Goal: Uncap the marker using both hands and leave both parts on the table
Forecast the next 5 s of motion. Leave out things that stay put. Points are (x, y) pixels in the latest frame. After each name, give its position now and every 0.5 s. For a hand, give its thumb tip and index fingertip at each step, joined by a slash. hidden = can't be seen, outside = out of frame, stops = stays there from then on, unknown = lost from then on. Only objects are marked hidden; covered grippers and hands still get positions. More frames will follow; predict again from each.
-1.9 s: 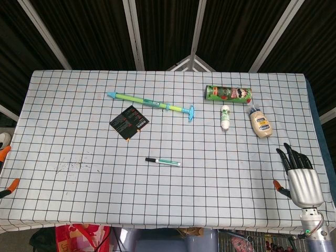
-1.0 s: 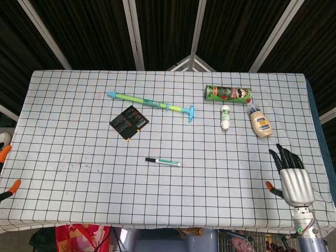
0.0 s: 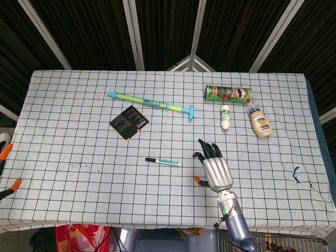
left robot hand: (20, 178)/(12, 144) (21, 178)/(13, 144) (21, 177)/(14, 144) (22, 177)/(15, 144) (23, 177)/(17, 144) (26, 176)/(21, 143) (27, 177)/(22, 143) (28, 176)/(23, 143) (34, 176)/(30, 143) (56, 174)/(56, 146) (86, 173)/(89, 152)
right robot hand: (195, 177)/(193, 156) (177, 172)/(176, 155) (169, 169)/(169, 157) (170, 166)/(171, 158) (172, 164)/(172, 160) (173, 166)/(173, 161) (173, 166)/(173, 161) (173, 167)/(172, 162) (173, 165)/(173, 160) (175, 163)/(175, 158) (172, 163)/(172, 157)

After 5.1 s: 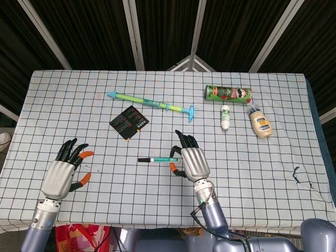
green and white marker body: (164, 160) (152, 163) (146, 164) (147, 164) (148, 164) (148, 164) (148, 164) (149, 164) (149, 164) (155, 162) (164, 161)
black marker cap: (144, 160) (131, 164) (125, 165) (126, 164) (127, 163) (127, 164) (128, 164) (128, 164) (126, 163) (117, 163) (103, 165)
left robot hand: (90, 173)/(93, 153) (117, 172)/(120, 155) (127, 172)/(129, 160) (130, 169)/(131, 161) (128, 169)/(130, 161) (128, 168)/(129, 161) (127, 167)/(127, 161) (126, 166)/(127, 161) (123, 165)/(124, 160) (114, 166)/(114, 161) (101, 167)/(101, 162)
right robot hand: (171, 163)/(171, 157) (160, 166)/(160, 160) (154, 167)/(154, 161) (154, 167)/(154, 161) (155, 167)/(155, 161) (154, 167)/(154, 161) (155, 167)/(155, 162) (155, 167)/(155, 162) (157, 167)/(157, 161) (162, 165)/(163, 160) (171, 165)/(172, 159)

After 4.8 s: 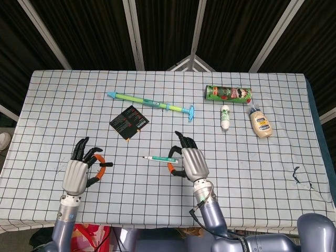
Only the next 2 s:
green and white marker body: (161, 159) (169, 164) (165, 166) stops
black marker cap: (106, 165) (99, 164) (104, 153) (105, 151) (105, 149)
left robot hand: (103, 167)/(103, 162) (97, 166)/(97, 162) (105, 171)/(102, 141) (62, 171)/(52, 140) (28, 172)/(13, 140)
right robot hand: (169, 163)/(170, 157) (175, 167)/(176, 162) (173, 174)/(178, 142) (216, 166)/(220, 136) (251, 159)/(254, 131)

